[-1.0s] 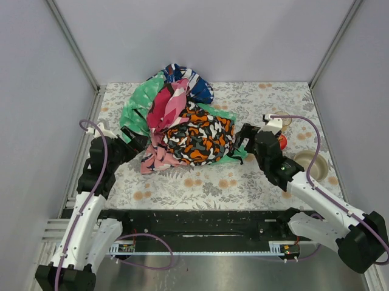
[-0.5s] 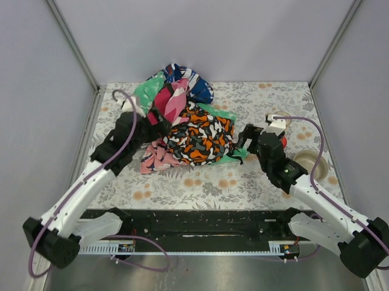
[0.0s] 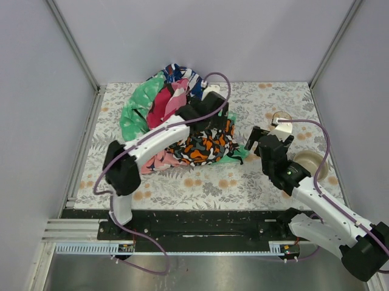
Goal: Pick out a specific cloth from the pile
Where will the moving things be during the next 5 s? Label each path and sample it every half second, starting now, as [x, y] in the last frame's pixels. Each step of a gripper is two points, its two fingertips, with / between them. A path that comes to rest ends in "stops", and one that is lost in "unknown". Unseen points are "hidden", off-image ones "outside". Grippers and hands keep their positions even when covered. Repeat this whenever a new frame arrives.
orange and black camouflage cloth: [199, 135] [200, 139] [165, 112] [112, 114] [108, 120] [108, 121] [109, 122] [109, 123] [111, 124] [118, 124] [122, 125]
light pink patterned cloth: [167, 130] [177, 126] [169, 139] [151, 134] [147, 136] [147, 137] [147, 137] [145, 137] [147, 139] [155, 140] [159, 142]
magenta camouflage cloth: [163, 105] [169, 107] [126, 94] [139, 88] [138, 88] [137, 89] [137, 89] [137, 89] [139, 88] [145, 87] [148, 87]
green tie-dye cloth: [173, 120] [172, 121] [198, 130] [203, 130] [204, 130] [204, 130] [204, 130] [204, 132] stops
white cloth: hidden hidden hidden [177, 114] [175, 113] [174, 113] [173, 113] [172, 112] [178, 100] [195, 75] [216, 73]
left gripper: [227, 114]/[221, 128] [219, 124]/[213, 129] [167, 95]/[161, 98] [130, 90]/[124, 94] [123, 98]/[117, 102] [122, 101]/[117, 105] [122, 103]/[117, 107] [123, 105]/[117, 109] [128, 104]/[122, 109] [141, 99]/[135, 107] [150, 96]/[145, 108]
right gripper: [246, 149]/[259, 154] [246, 149]/[259, 155] [246, 150]/[258, 155] [233, 150]/[245, 154] [192, 123]/[204, 126] [179, 120]/[190, 126] [169, 115]/[181, 121] [170, 110]/[178, 115] [177, 94]/[182, 98] [195, 67]/[199, 73] [213, 68]/[218, 73]

